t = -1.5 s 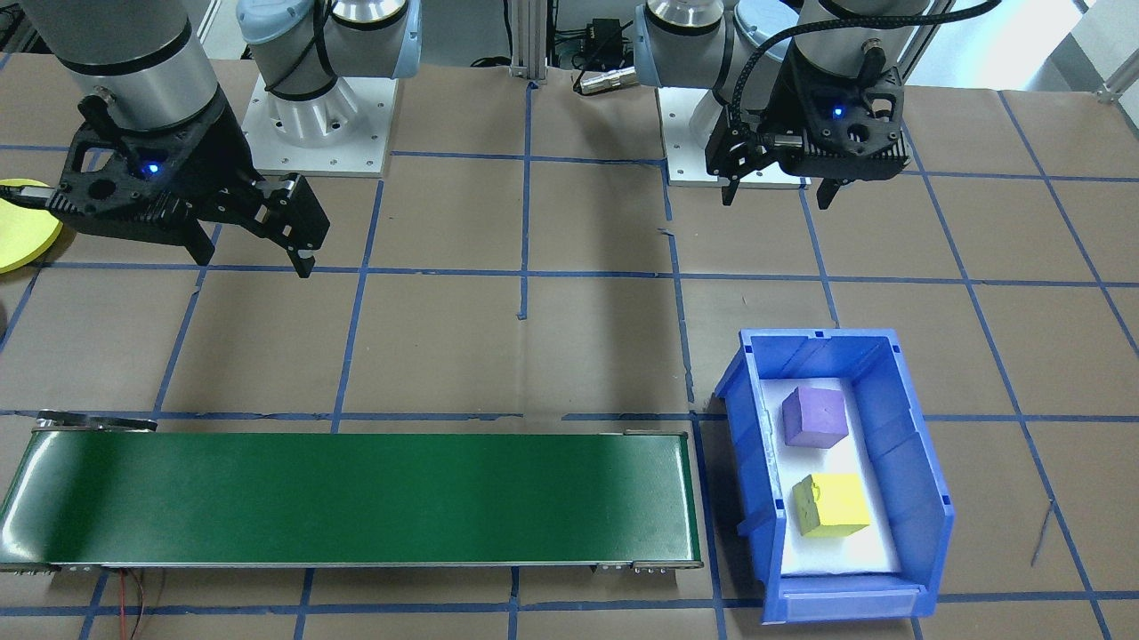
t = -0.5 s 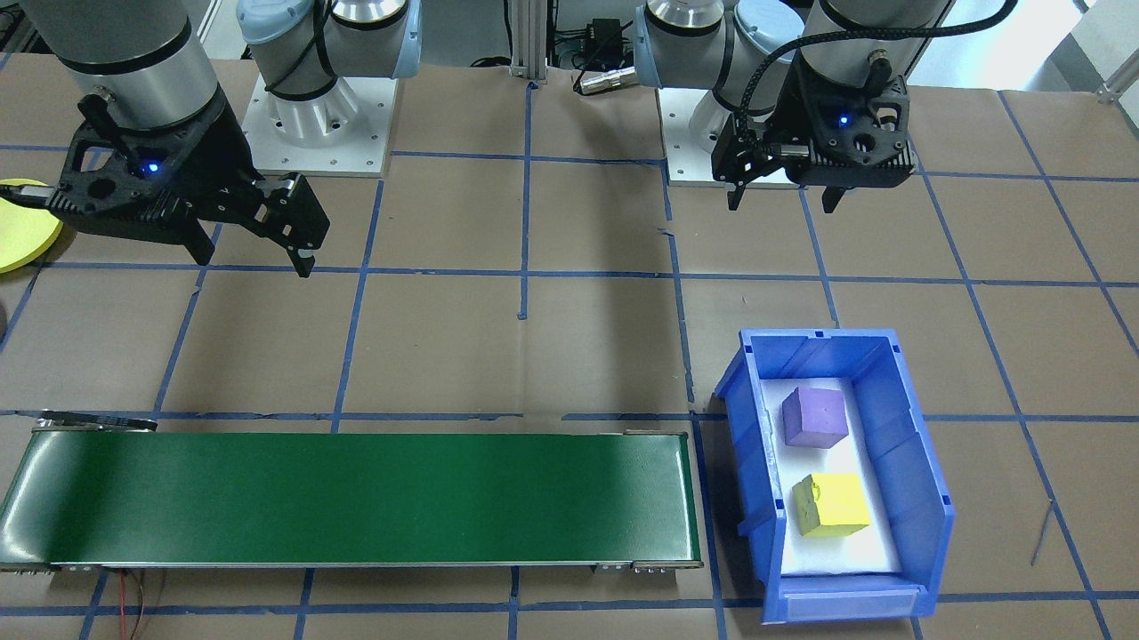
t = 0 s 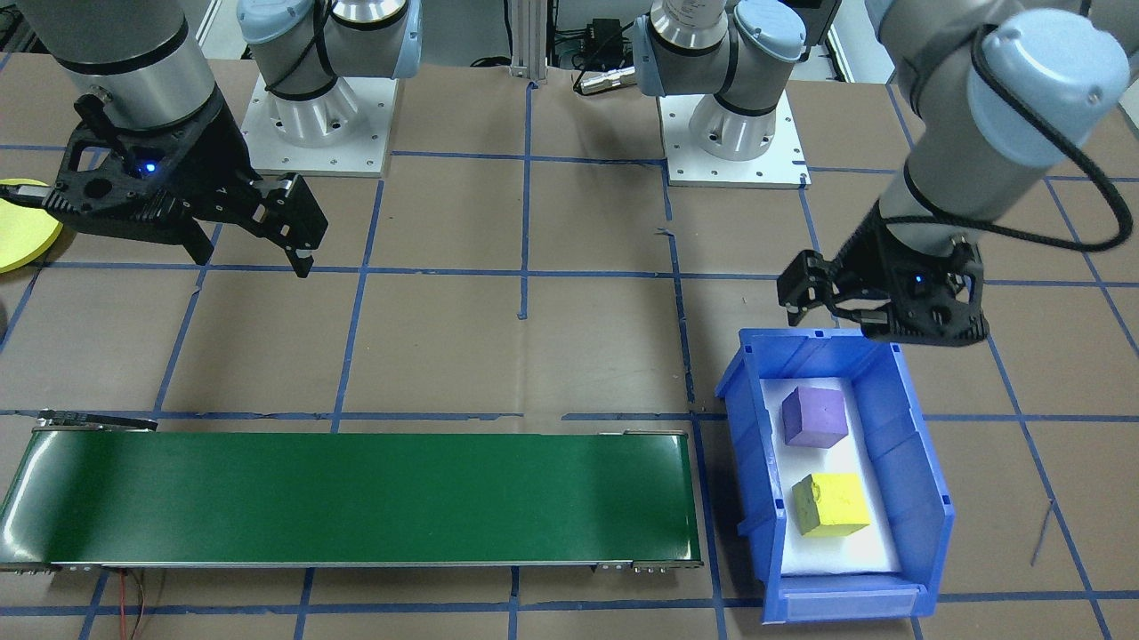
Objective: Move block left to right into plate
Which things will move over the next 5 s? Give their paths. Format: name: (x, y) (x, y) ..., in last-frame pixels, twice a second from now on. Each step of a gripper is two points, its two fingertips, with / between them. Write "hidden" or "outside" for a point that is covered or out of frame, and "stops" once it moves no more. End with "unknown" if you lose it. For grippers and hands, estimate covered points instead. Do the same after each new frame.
purple block: (815, 416) (815, 416) (815, 416) (815, 416) (827, 423) (840, 430) (830, 442) (758, 465) (685, 489) (624, 506) (595, 504)
right gripper: (792, 325)/(881, 338) (791, 356)/(870, 366) (790, 386)/(860, 395) (788, 416)/(849, 423) (799, 422)/(863, 428) (811, 428)/(876, 432) (800, 438)/(867, 442) (728, 461)/(793, 465) (657, 484)/(719, 489) (607, 495)/(671, 501) (620, 469)/(698, 478)

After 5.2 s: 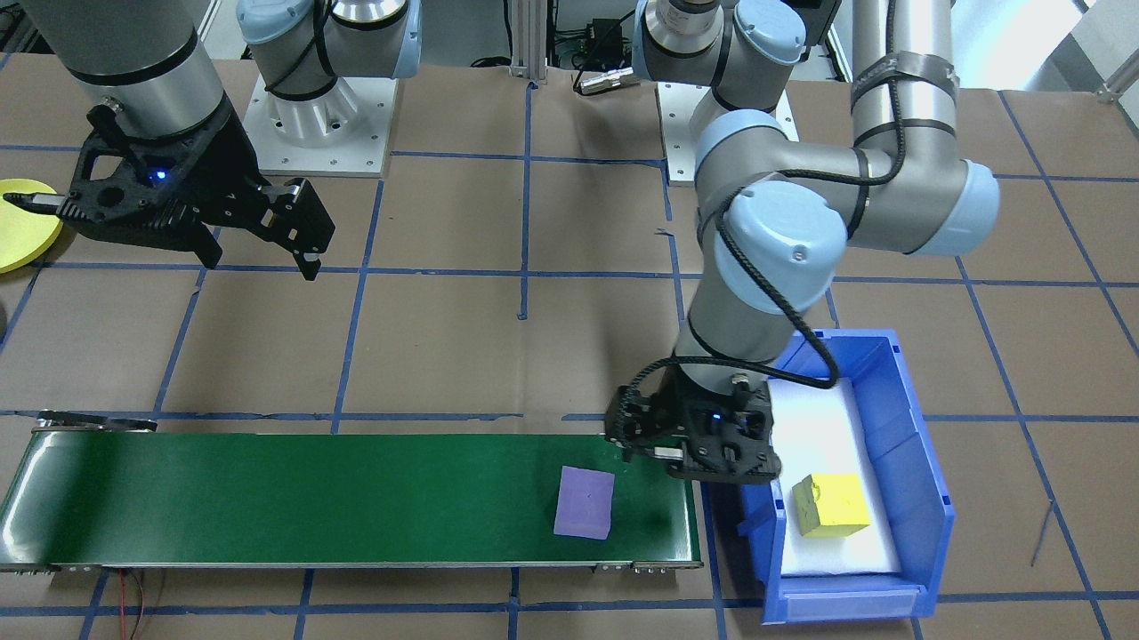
purple block: (584, 503) (556, 503) (527, 503) (497, 503) (468, 503) (441, 503) (414, 502) (385, 501) (355, 501) (325, 501) (295, 502)
yellow block: (831, 503) (831, 503) (831, 503) (832, 504) (831, 491) (827, 460) (759, 455) (652, 470) (634, 475) (617, 481) (595, 483)
left gripper: (212, 267)/(311, 279) (212, 267)/(311, 279) (211, 267)/(311, 279) (209, 267)/(309, 279) (202, 267)/(302, 279) (188, 267)/(290, 279) (182, 267)/(285, 279) (182, 267)/(286, 279) (186, 272)/(290, 280) (190, 277)/(295, 281) (182, 325)/(285, 324)
right gripper: (625, 459)/(708, 469) (737, 488)/(819, 500) (809, 507)/(886, 518) (807, 508)/(876, 514) (804, 493)/(869, 497) (798, 457)/(866, 464) (728, 450)/(796, 456) (622, 464)/(689, 470) (608, 466)/(678, 474) (594, 468)/(668, 478) (614, 413)/(695, 421)

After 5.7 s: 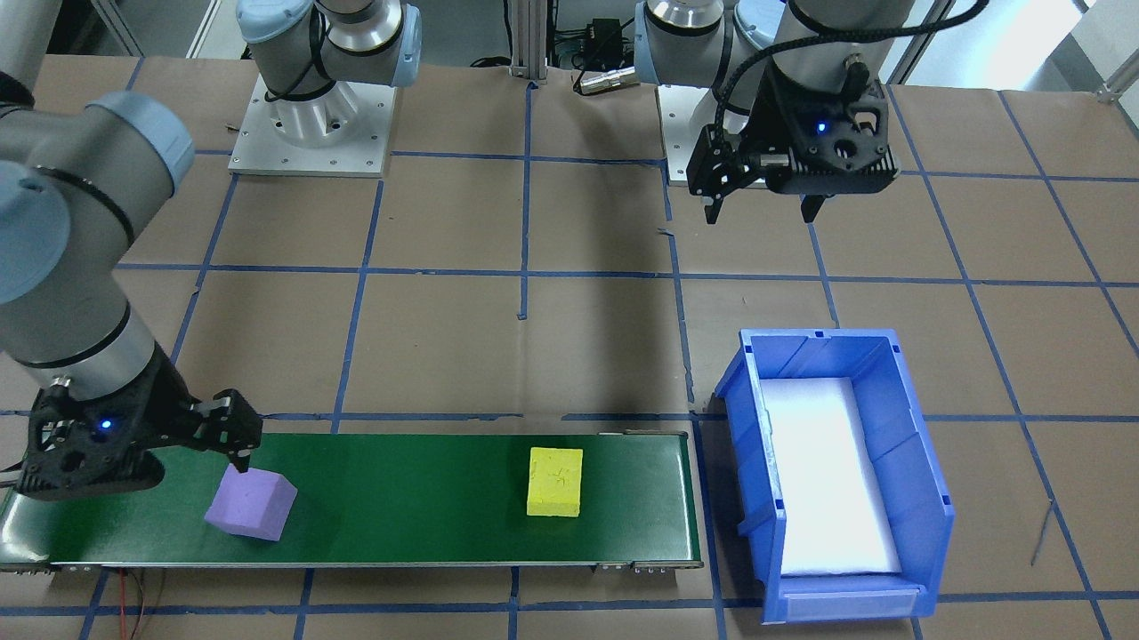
purple block: (251, 503) (225, 503) (208, 503) hidden hidden hidden hidden hidden hidden hidden hidden
yellow block: (553, 482) (526, 482) (499, 482) (470, 482) (441, 482) (413, 482) (385, 482) (355, 482) (326, 483) (297, 484) (268, 484)
left gripper: (146, 480)/(242, 469) (174, 482)/(231, 506) (192, 484)/(224, 530) outside outside outside outside outside outside outside outside
right gripper: (710, 222)/(808, 220) (738, 211)/(836, 210) (757, 204)/(855, 202) stops

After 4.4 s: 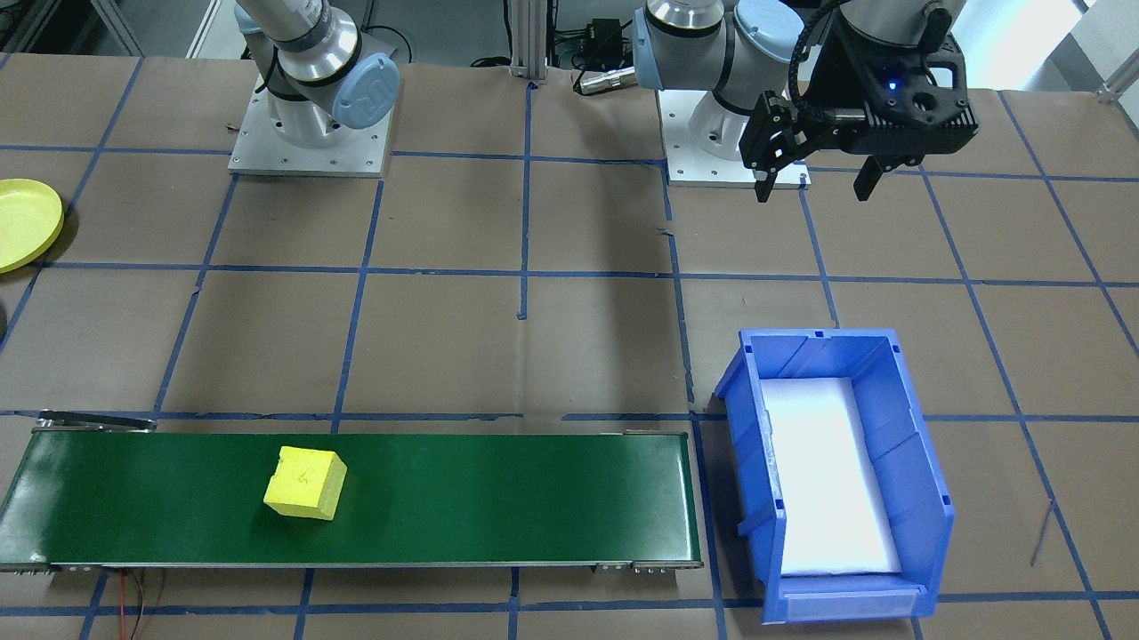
yellow block: (304, 484) (276, 484) (247, 484) (221, 484) (204, 485) (167, 469) (96, 422) (48, 366) (27, 296) (6, 226) (1, 208)
left gripper: outside outside outside (183, 476)/(198, 493) (204, 476)/(218, 491) (192, 461)/(206, 473) (123, 416)/(134, 428) (84, 391)/(94, 404) outside outside outside

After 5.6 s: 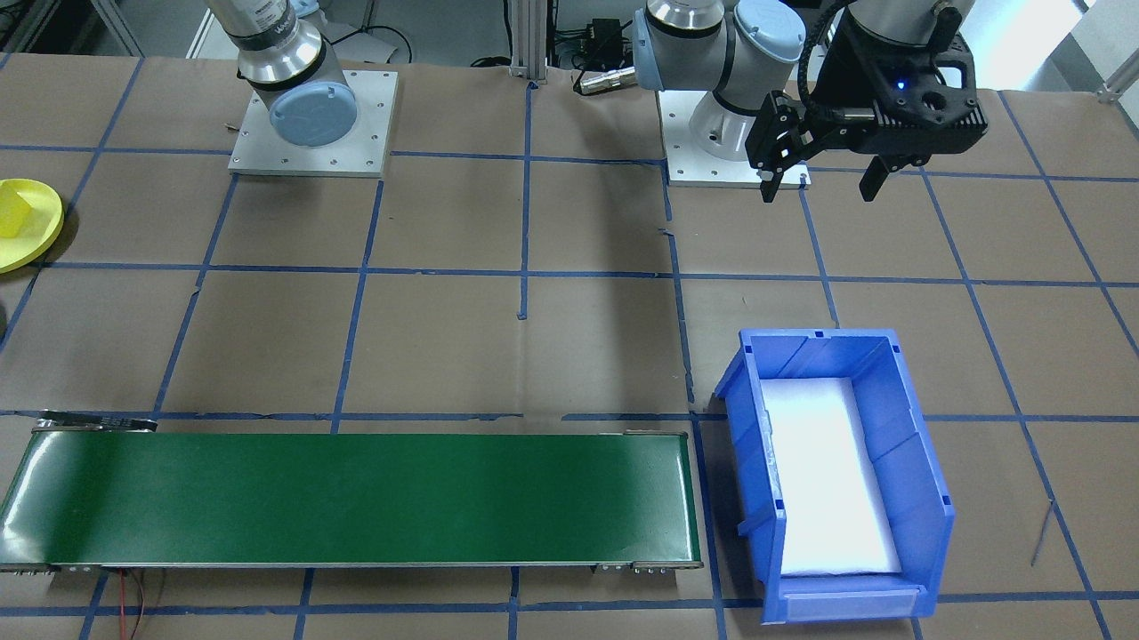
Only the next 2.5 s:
left gripper: outside outside outside (114, 219)/(224, 211) (182, 248)/(285, 249) (226, 267)/(324, 274)

